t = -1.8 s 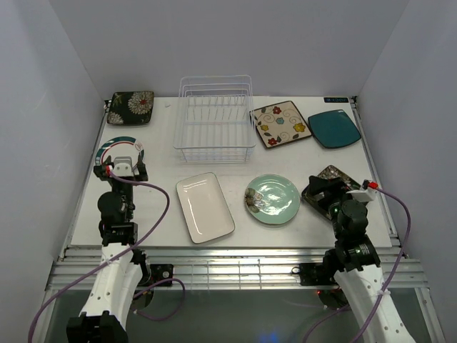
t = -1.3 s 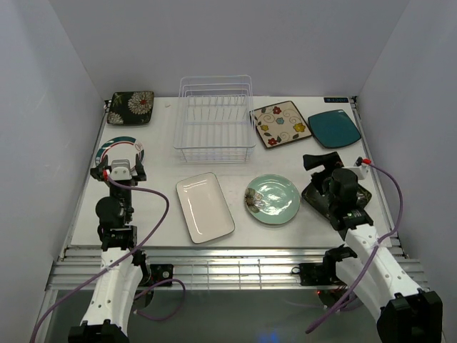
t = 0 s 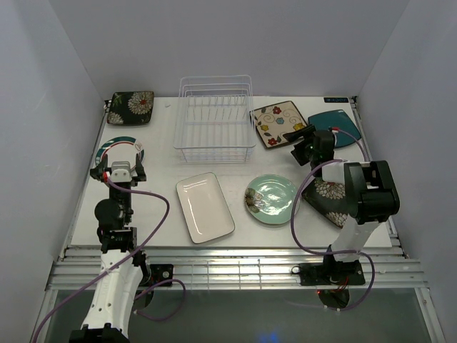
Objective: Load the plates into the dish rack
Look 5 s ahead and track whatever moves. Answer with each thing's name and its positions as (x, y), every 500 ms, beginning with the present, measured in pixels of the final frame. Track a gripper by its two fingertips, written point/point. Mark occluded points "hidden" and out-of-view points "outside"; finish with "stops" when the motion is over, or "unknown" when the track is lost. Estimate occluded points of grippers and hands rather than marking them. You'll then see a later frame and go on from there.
cream square plate with colorful flowers: (281, 124) (281, 124) (281, 124) (281, 124) (279, 123) (281, 123) (283, 123) (287, 120) (291, 117) (295, 110) (295, 104)
robot's right gripper: (285, 135)/(292, 150) (283, 133)/(289, 148) (283, 127)/(286, 143) (283, 124)/(285, 140) (283, 133)/(283, 139) (283, 137)/(283, 137) (288, 136)/(289, 136) (293, 132)/(294, 133) (299, 129)/(299, 129) (303, 122)/(303, 123) (306, 116)/(306, 116)

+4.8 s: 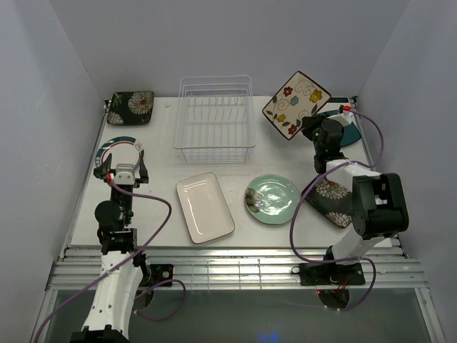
cream square plate with colorful flowers: (297, 105) (294, 101) (292, 90) (289, 85) (285, 82) (270, 79) (264, 77) (264, 73) (260, 78) (256, 80) (255, 87)
robot's left gripper: (112, 153)/(140, 155) (115, 154)/(142, 156) (121, 154)/(148, 158) (188, 112)/(204, 124) (227, 130)/(229, 131) (244, 116)/(246, 118) (243, 114)/(246, 115) (245, 106)/(249, 108) (243, 109)/(248, 110) (240, 107)/(246, 109) (237, 108)/(243, 110)
robot's right gripper: (305, 118)/(306, 118) (301, 112)/(302, 112) (304, 96)/(304, 96) (303, 98)/(304, 98) (300, 87)/(300, 87) (284, 84)/(284, 85) (278, 83)/(279, 83) (276, 81)/(277, 81) (271, 86)/(271, 86) (268, 87)/(268, 87) (266, 95)/(266, 95)

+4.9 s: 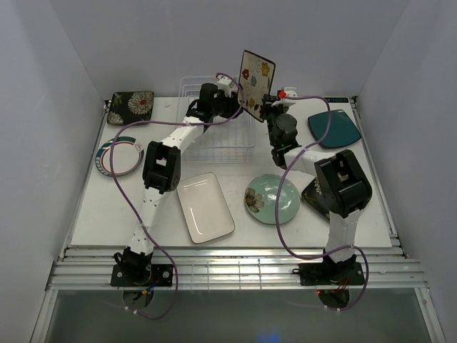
cream square plate with colorful flowers: (256, 86) (251, 95) (249, 90) (248, 89) (247, 88) (245, 91) (246, 104) (246, 98) (245, 100) stops
robot's left gripper: (238, 109)/(243, 111) (238, 101)/(244, 103) (231, 105)/(238, 107) (207, 90)/(214, 92) (208, 99)/(215, 100) (207, 93)/(213, 95) (210, 95)/(216, 97) (213, 96)/(220, 98) (212, 105)/(220, 107) stops
robot's right gripper: (266, 94)/(266, 94) (260, 99)/(261, 99) (257, 90)/(257, 90) (252, 81)/(252, 81) (249, 82)/(250, 82) (248, 83)/(248, 83) (251, 95)/(251, 95) (248, 87)/(249, 87) (249, 85)/(249, 85) (248, 73)/(253, 73) (247, 74)/(256, 75)

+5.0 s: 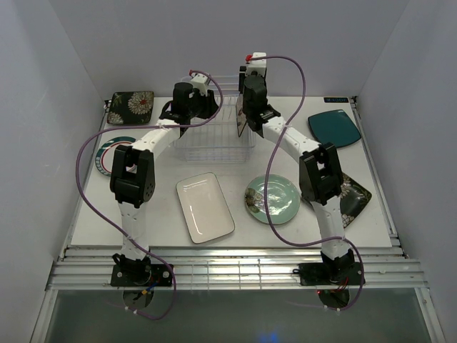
robot's left gripper: (212, 107)/(220, 109) (213, 114)/(222, 117) (227, 127)/(237, 133) (239, 125)/(248, 134) (239, 119)/(249, 128) (239, 120)/(249, 128) (238, 120)/(248, 127) (238, 118)/(249, 125) (237, 119)/(248, 125) (234, 120)/(245, 127) (232, 118)/(243, 124)
robot's right gripper: (247, 74)/(257, 75) (248, 63)/(263, 64) (249, 82)/(262, 82) (248, 83)/(259, 84) (253, 89)/(256, 89) (258, 92)/(258, 92) (258, 94)/(259, 94) (257, 92)/(258, 92) (256, 92)/(256, 92) (252, 94)/(253, 94) (249, 90)/(250, 90)

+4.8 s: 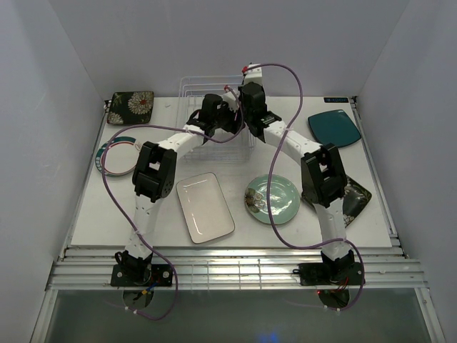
robot's left gripper: (233, 119)/(243, 125) (231, 115)/(242, 121) (229, 111)/(240, 117) (224, 115)/(235, 120) (213, 113)/(231, 123) (208, 127)/(226, 137) (206, 129)/(224, 139) stops
robot's right gripper: (250, 92)/(251, 92) (249, 87)/(249, 87) (246, 82)/(254, 82) (245, 73)/(267, 72) (267, 109)/(291, 111) (293, 129)/(315, 137) (306, 135)/(326, 147) (327, 124)/(343, 140) (338, 127)/(350, 145) (334, 134)/(345, 152) (337, 136)/(345, 153)

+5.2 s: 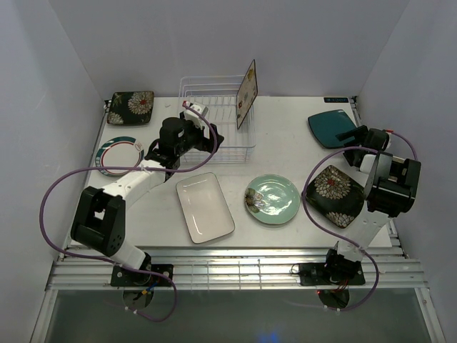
dark teal square plate: (334, 129) (333, 127) (333, 126) (332, 125) (332, 125) (331, 126) (329, 126) (327, 112) (311, 98) (294, 100) (282, 91)
robot's left gripper: (205, 128)/(223, 137) (205, 130)/(223, 138) (204, 130)/(223, 138) (204, 130)/(223, 138) (204, 130)/(223, 139) (204, 131)/(222, 139) (203, 130)/(222, 139) (204, 130)/(222, 138) (201, 129)/(221, 137) (191, 125)/(212, 131) (188, 124)/(209, 129)
robot's right gripper: (338, 136)/(345, 152) (336, 131)/(341, 146) (335, 129)/(337, 142) (334, 130)/(333, 142) (332, 139)/(332, 139) (332, 140)/(332, 140) (328, 142)/(328, 142) (330, 131)/(330, 132) (317, 118)/(317, 119) (302, 117)/(302, 117) (291, 107)/(291, 108)

